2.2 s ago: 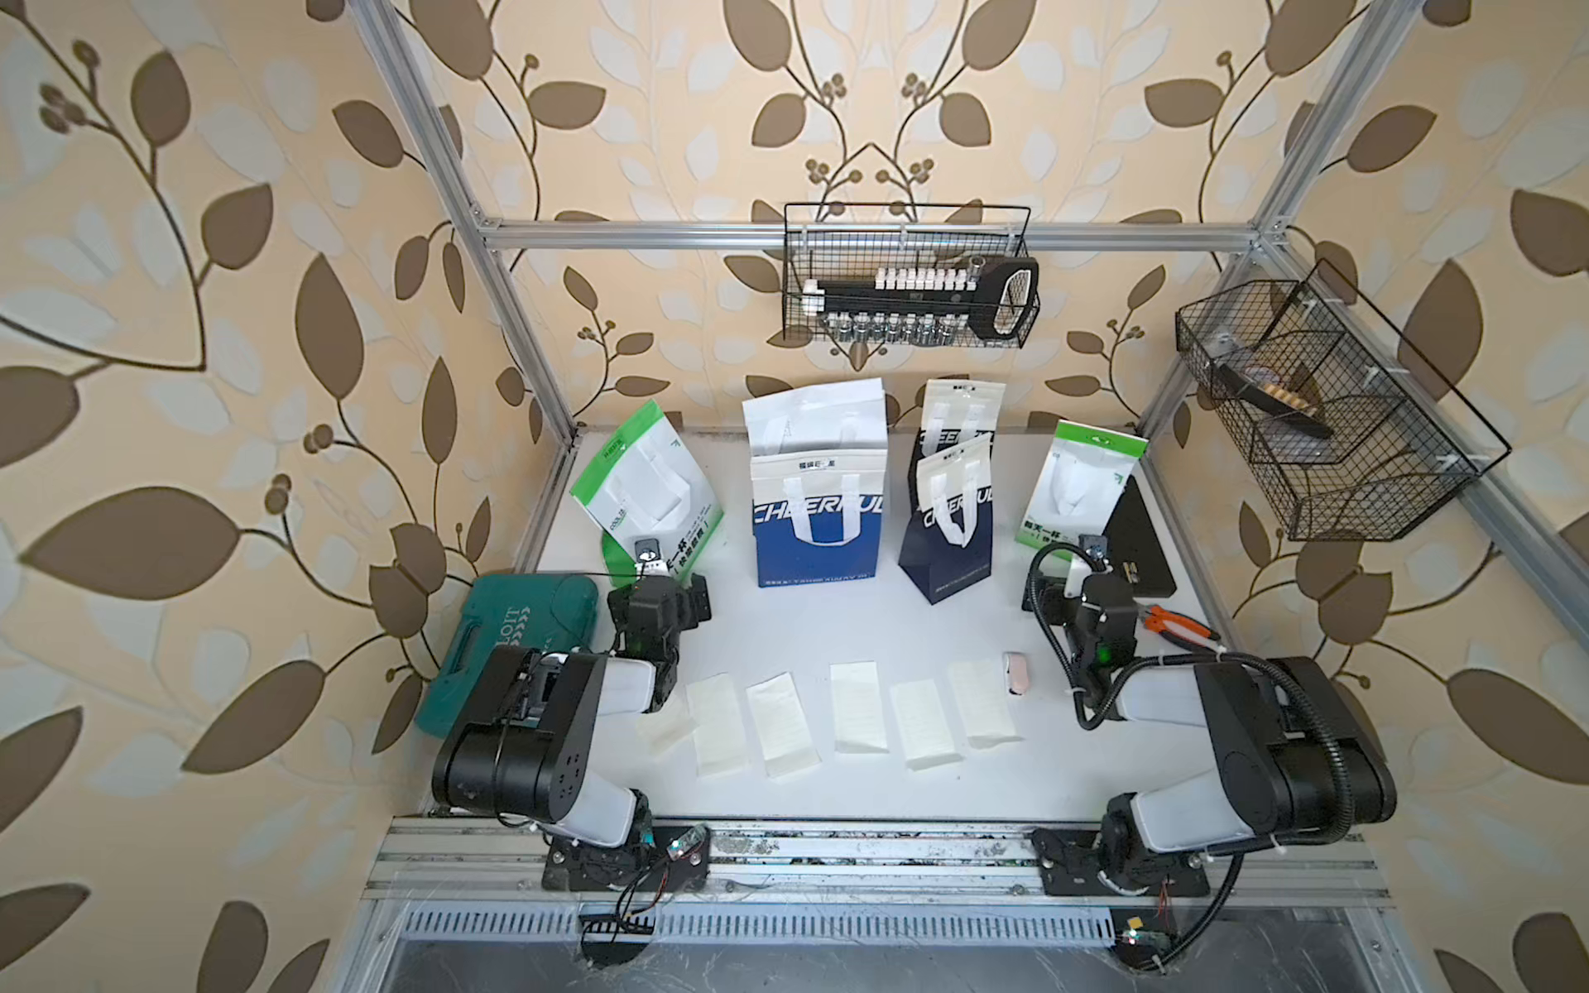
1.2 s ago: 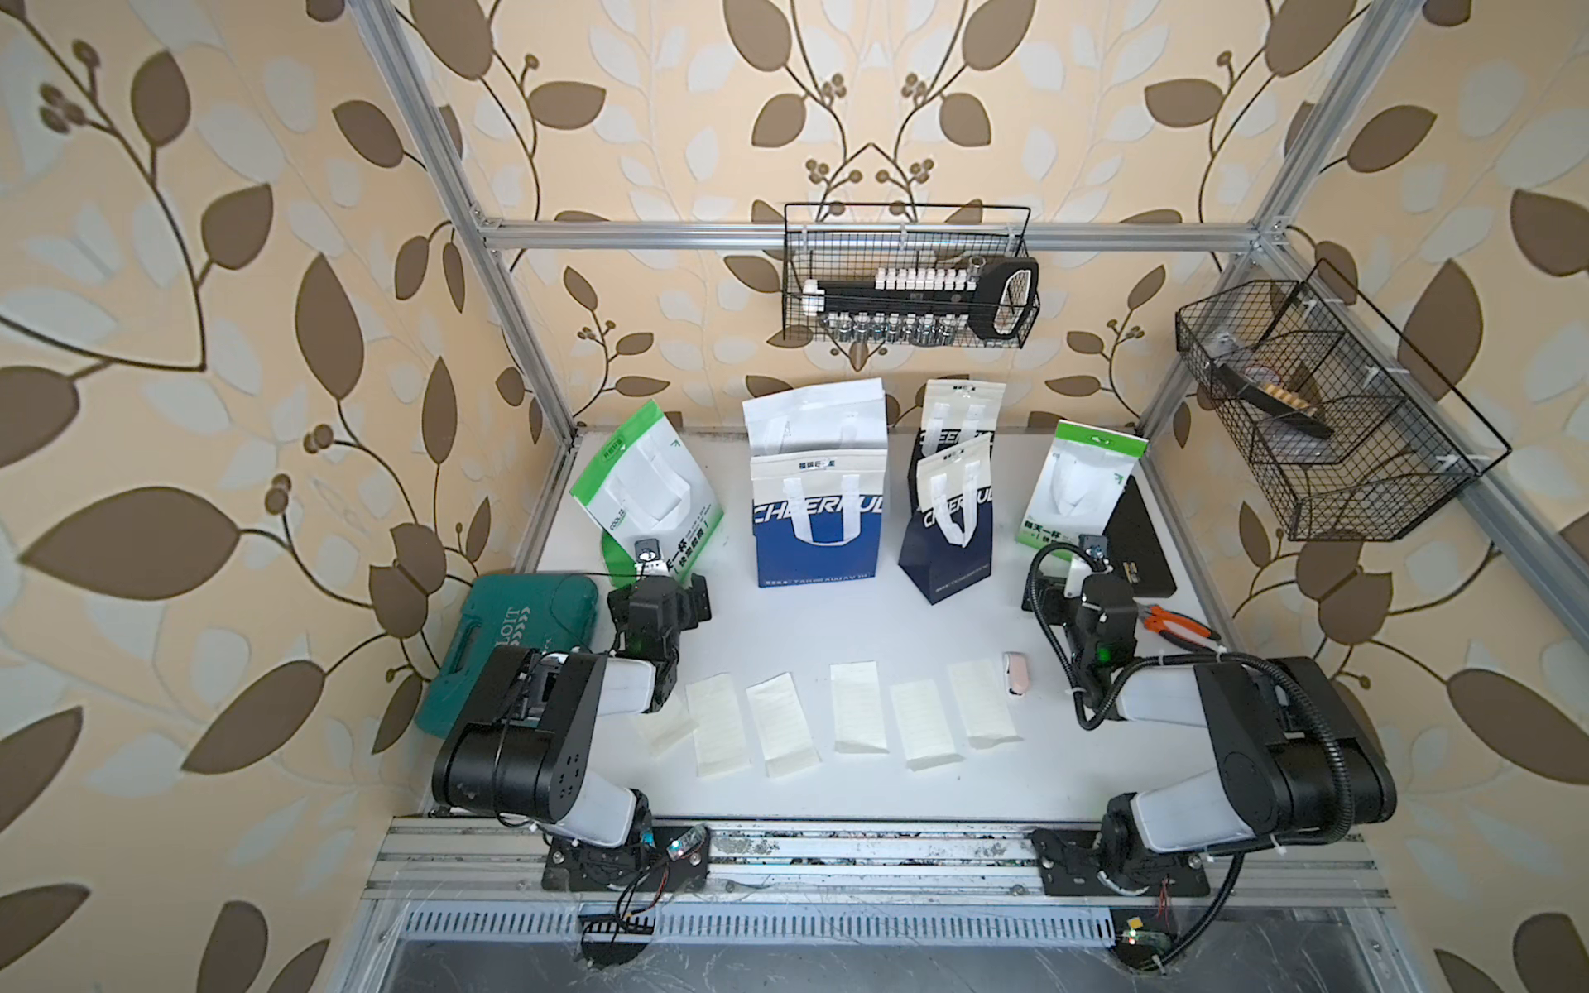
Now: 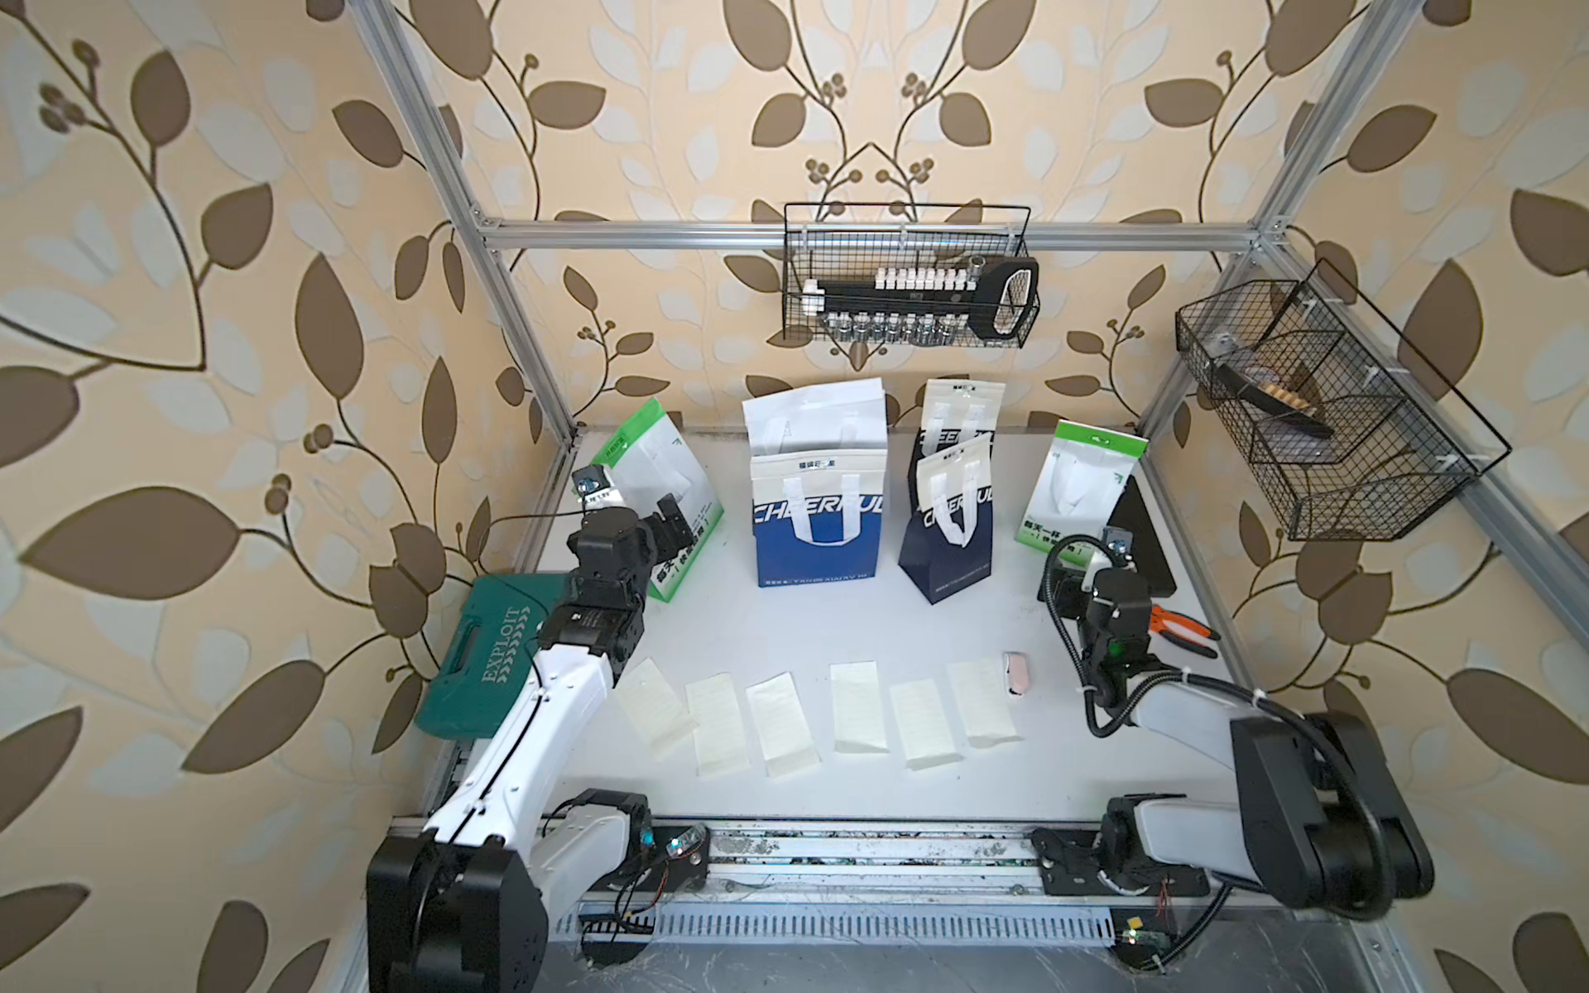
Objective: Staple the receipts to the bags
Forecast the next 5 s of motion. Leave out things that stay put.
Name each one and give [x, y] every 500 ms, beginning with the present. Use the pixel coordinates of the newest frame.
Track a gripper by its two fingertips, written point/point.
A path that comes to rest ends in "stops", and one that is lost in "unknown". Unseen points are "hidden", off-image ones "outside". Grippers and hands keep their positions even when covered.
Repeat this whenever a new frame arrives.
white paper receipt: [782, 725] [782, 725] [782, 725] [782, 725] [782, 725] [784, 725] [789, 720] [805, 716] [828, 720] [850, 728] [866, 733]
robot's left gripper: [606, 524]/[669, 500] [623, 526]/[669, 483] [698, 549]/[735, 519] [709, 620]/[748, 595] [709, 633]/[750, 613] [699, 627]/[744, 609] [657, 609]/[714, 589] [609, 525]/[672, 503] [689, 439]/[741, 433] [779, 436]/[823, 455] [799, 449]/[836, 476]
robot's right gripper: [1057, 557]/[1123, 570] [1083, 551]/[1139, 592] [937, 645]/[981, 641] [792, 720]/[817, 701] [784, 698]/[803, 687] [784, 691]/[791, 687] [792, 687]/[793, 687] [802, 665]/[804, 664] [847, 680]/[848, 679] [862, 689]/[863, 688] [872, 692]/[873, 691]

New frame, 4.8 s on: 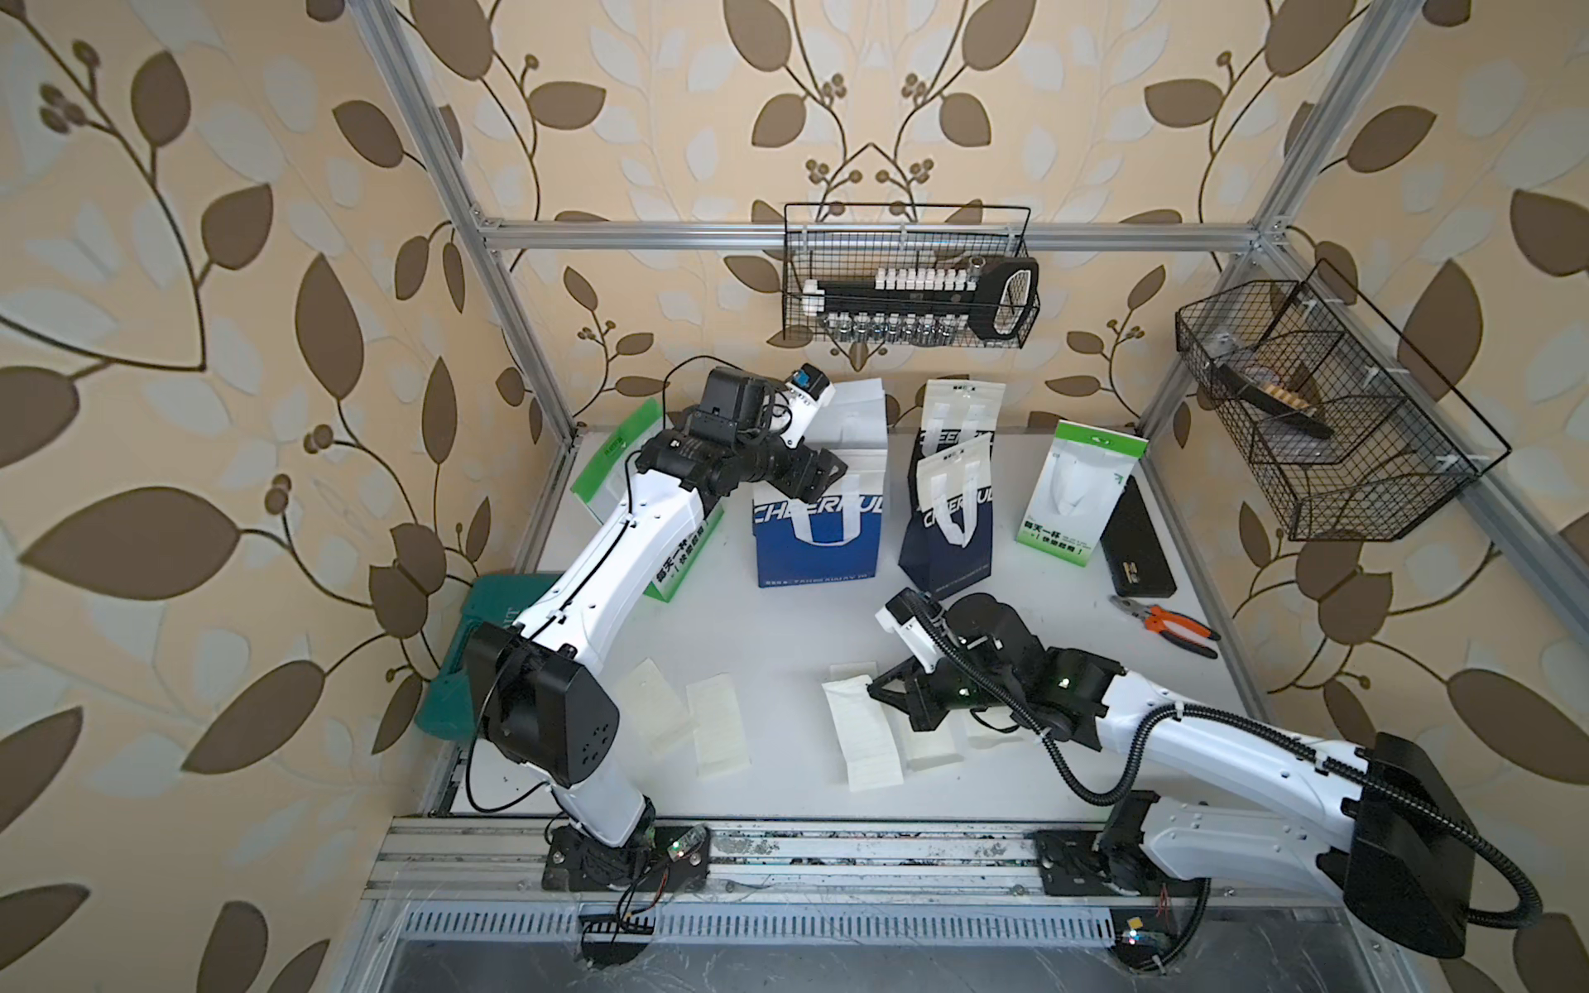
blue and white bag: [817, 514] [817, 514] [817, 514] [815, 526] [813, 539] [809, 555] [821, 572] [829, 589] [829, 591] [815, 580] [814, 578]
white paper receipt: [864, 732] [869, 735] [869, 735] [873, 727] [877, 709] [881, 663] [889, 644] [886, 641] [871, 608] [857, 594] [848, 589]
robot's left gripper: [802, 442]/[841, 468] [795, 443]/[833, 472] [796, 430]/[835, 457] [797, 445]/[825, 465] [796, 477]/[809, 486] [790, 506]/[791, 507] [812, 525]/[813, 526] [820, 539]/[832, 554] stops
robot's right gripper: [870, 691]/[871, 690] [873, 693]/[874, 692] [873, 695]/[874, 694] [875, 694]/[876, 693] [881, 672]/[882, 671] [893, 617]/[894, 616] [901, 606]/[902, 605] [899, 606]/[900, 605] [876, 566]/[877, 565] [860, 553]/[860, 552] [850, 544]/[850, 543]

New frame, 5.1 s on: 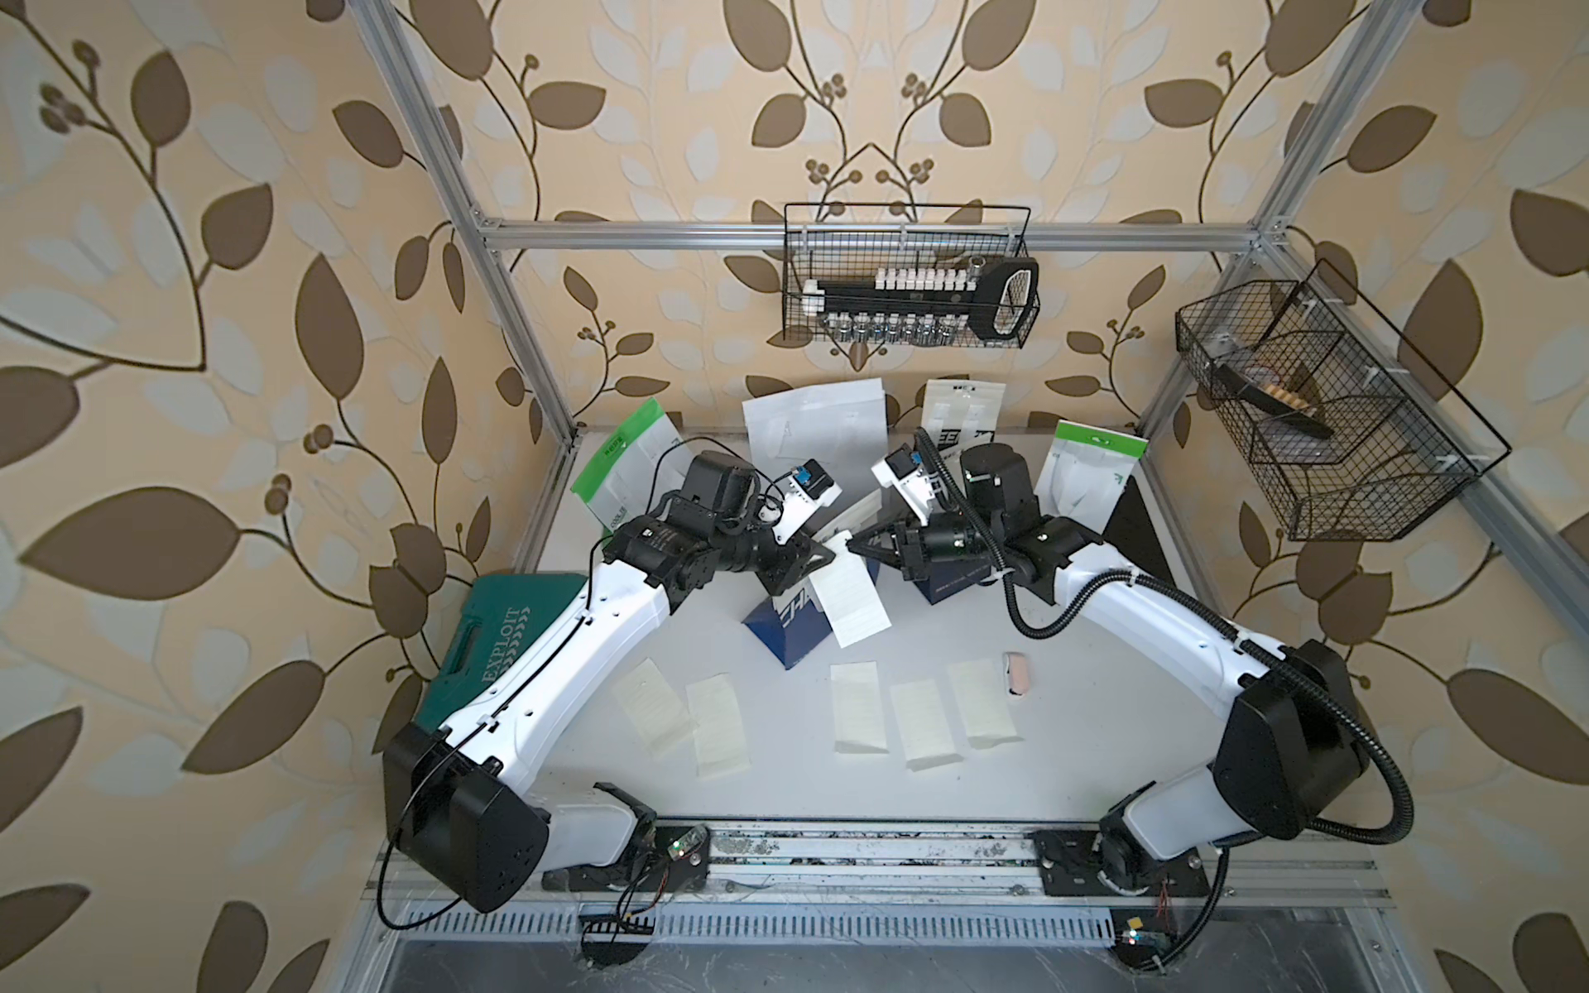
white paper receipt: [847, 588] [844, 583] [846, 575] [845, 578] [840, 576] [832, 569] stops
small pink stapler: [1018, 673] [1018, 673] [1018, 673] [1018, 673] [1018, 673] [1018, 673] [1018, 673] [1018, 673] [1018, 673] [1018, 673] [1002, 631]
robot's right gripper: [849, 544]/[849, 544] [848, 539]/[849, 538] [851, 532]/[852, 531] [851, 531]/[851, 530] [851, 535]/[852, 534] [848, 536]/[857, 527] [923, 561]/[952, 560] [1010, 650]/[1051, 660] [1007, 660]/[1043, 667] [1007, 667]/[1024, 669] [1001, 626]/[1017, 628]

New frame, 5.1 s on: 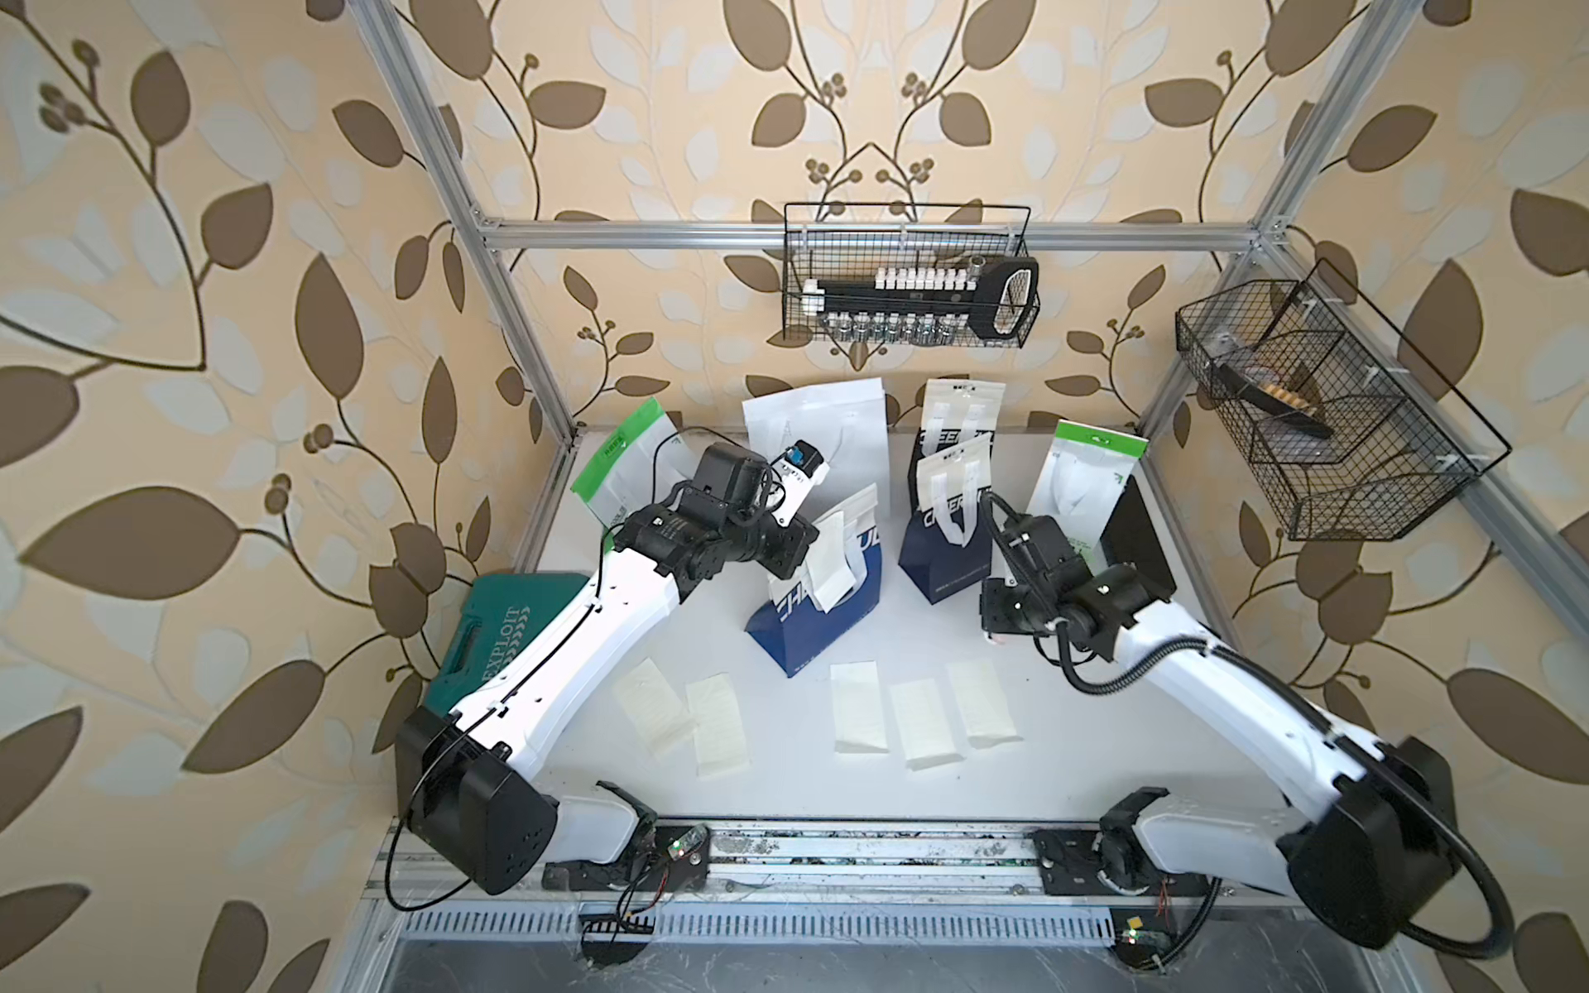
blue and white bag: [814, 581] [814, 591] [818, 598] [822, 606] [824, 611] [824, 611] [817, 609] [822, 611] [832, 609] stops
small pink stapler: [998, 621] [884, 514] [859, 502] [834, 491] [817, 489] [810, 500] [813, 504] [820, 493] [815, 482] stops
robot's right gripper: [982, 604]/[998, 605] [866, 502]/[880, 497] [827, 481]/[839, 477] [808, 467]/[820, 463] [796, 477]/[808, 473] [792, 488]/[804, 483] [795, 496]/[808, 491] [801, 487]/[815, 481] [796, 472]/[810, 464] [785, 469]/[800, 459] [783, 469]/[798, 460]

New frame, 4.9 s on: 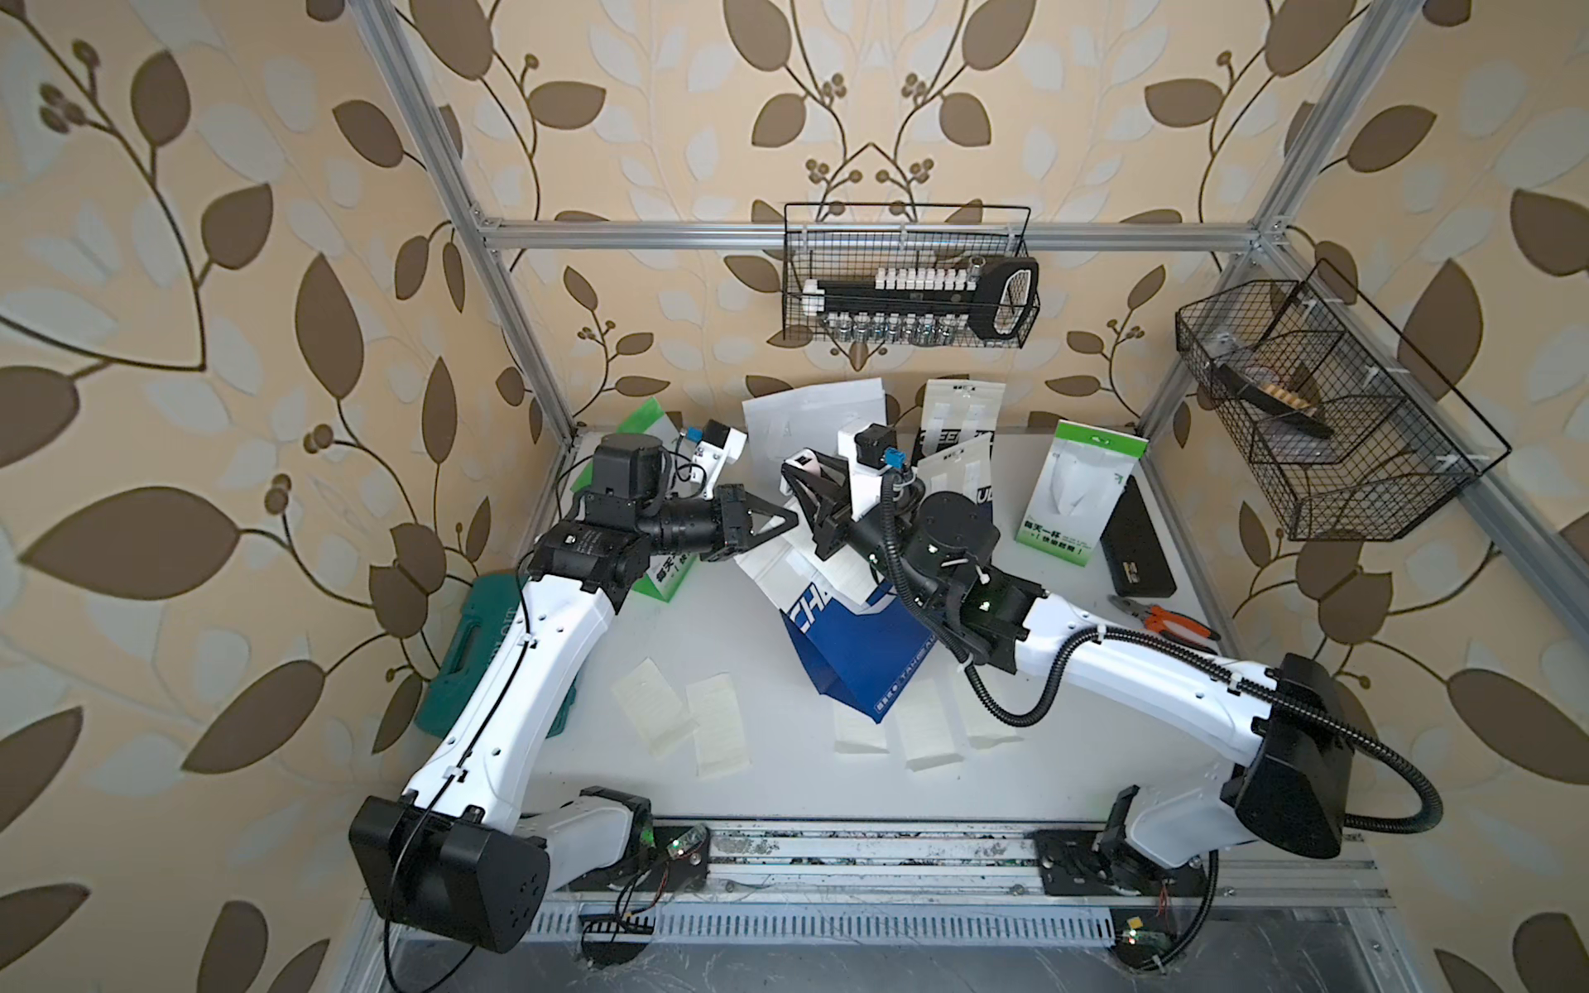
white paper receipt: [837, 561] [836, 563] [832, 575] [825, 576] [829, 579] [833, 582] [833, 583] [830, 581] stops
small pink stapler: [809, 474] [807, 483] [804, 493] [804, 496] [807, 500] [809, 503] [807, 504] [803, 504] [801, 506] [796, 520] [792, 527]
robot's left gripper: [795, 520]/[796, 519] [795, 519]/[796, 518] [789, 533]/[789, 533] [782, 535]/[783, 535] [788, 537]/[789, 537] [794, 540]/[795, 540] [791, 537]/[792, 537] [787, 536]/[789, 536] stops
robot's right gripper: [786, 466]/[801, 456] [784, 473]/[799, 464] [784, 485]/[799, 477] [787, 489]/[801, 482] [779, 494]/[794, 486] [787, 501]/[803, 490] [785, 495]/[801, 485] [780, 497]/[796, 488] [782, 497]/[798, 489] [781, 513]/[798, 506] [783, 538]/[815, 523]

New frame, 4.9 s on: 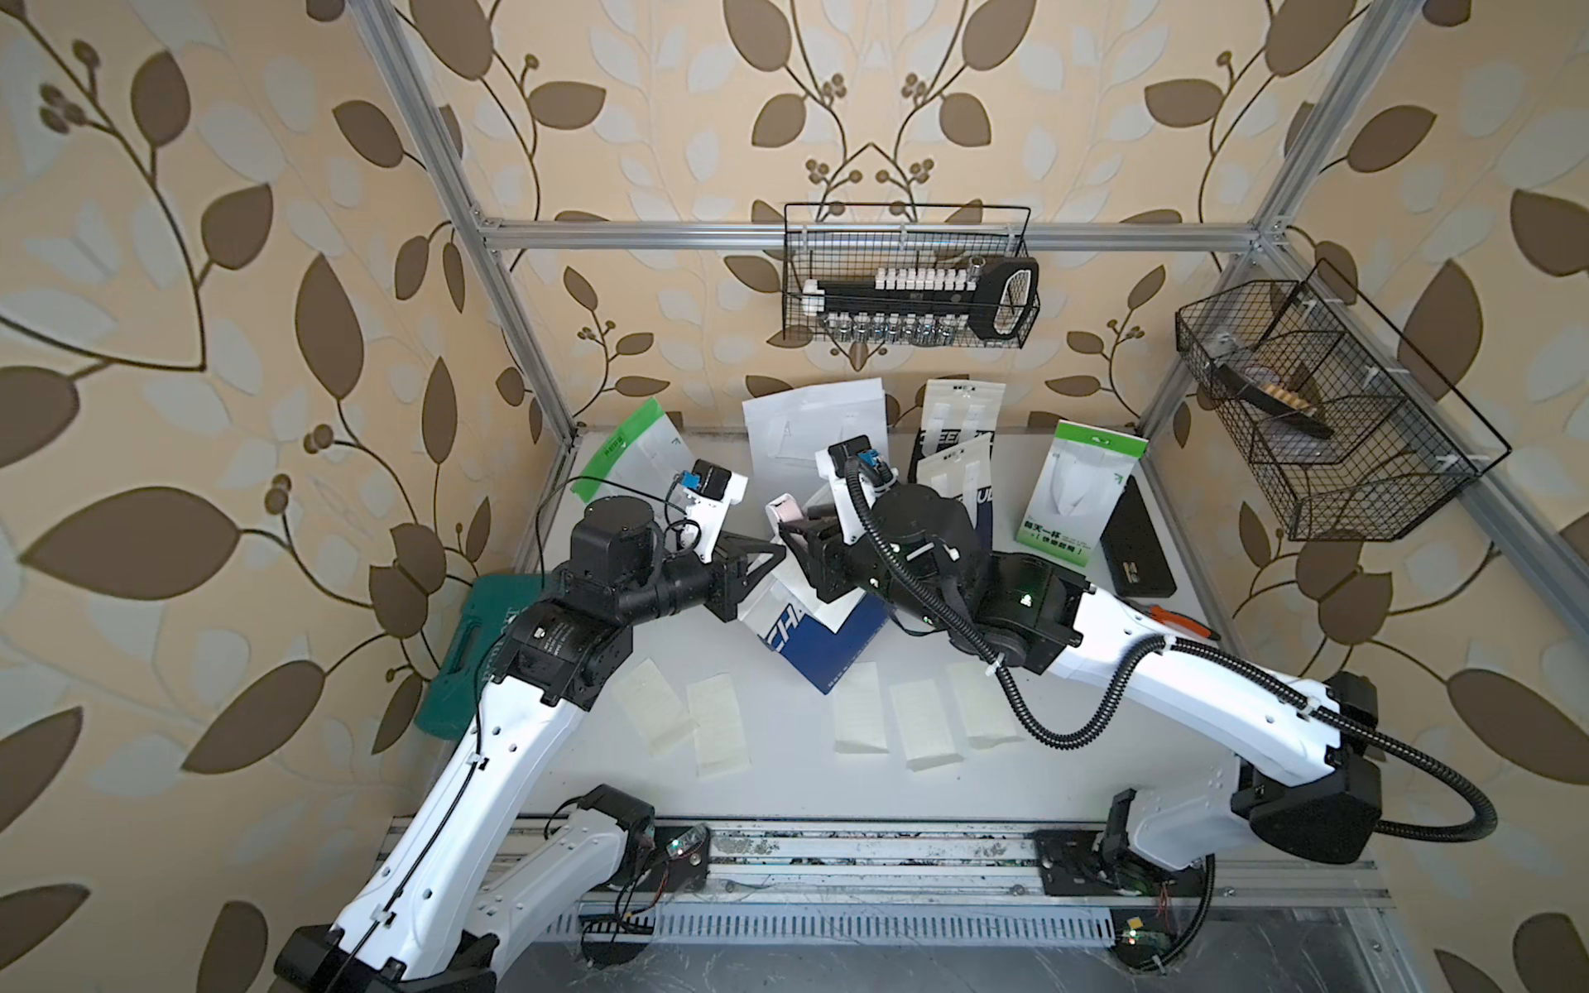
blue and white bag: [814, 608] [831, 630] [848, 653] [860, 669] [856, 672] [853, 682] [840, 678] [831, 672] [829, 642] [841, 621] [831, 623]
white paper receipt: [819, 586] [832, 612] [844, 637] [853, 658] [852, 663] [851, 671] [839, 669] [831, 660] [837, 638] [842, 612] [836, 607]
small pink stapler: [790, 524] [809, 550] [829, 575] [843, 596] [845, 603] [844, 612] [835, 611] [830, 607] [832, 583] [829, 556] [821, 542]
robot's left gripper: [780, 548]/[781, 549] [783, 534]/[784, 534] [822, 581]/[822, 583] [831, 610]/[831, 611] [826, 616]/[827, 618] [831, 622]/[831, 623] [819, 625]/[820, 627] [816, 622]/[816, 624] [823, 602]/[823, 603] [816, 563]/[816, 564] [812, 559]/[813, 561]
robot's right gripper: [782, 529]/[810, 517] [820, 553]/[863, 525] [860, 554]/[889, 497] [850, 612]/[848, 549] [850, 633]/[839, 566] [847, 635]/[833, 568] [833, 640]/[818, 580] [822, 623]/[818, 606] [822, 580]/[827, 512] [829, 541]/[856, 500] [801, 544]/[824, 520]

